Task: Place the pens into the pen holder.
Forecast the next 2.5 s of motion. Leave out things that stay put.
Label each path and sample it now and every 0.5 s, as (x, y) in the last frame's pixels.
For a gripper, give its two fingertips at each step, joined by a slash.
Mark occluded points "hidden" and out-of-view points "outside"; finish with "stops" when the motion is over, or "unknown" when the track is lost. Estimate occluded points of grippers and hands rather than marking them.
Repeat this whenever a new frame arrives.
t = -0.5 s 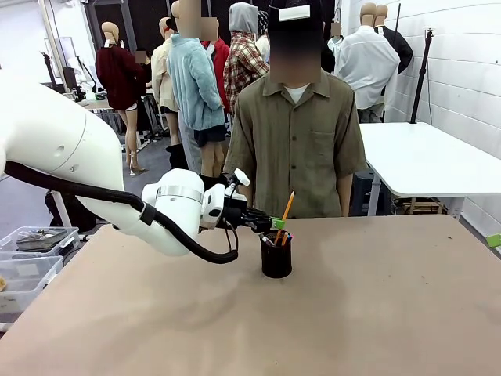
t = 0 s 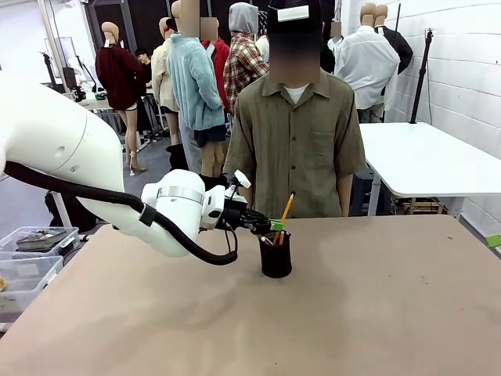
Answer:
orange pencil: (282, 225) (282, 230) (283, 236) stops
robot's left gripper: (281, 228)/(280, 227) (274, 219)/(270, 213) (225, 205)/(219, 200) (152, 241)/(144, 237) (133, 237)/(117, 231) (116, 251)/(91, 243)

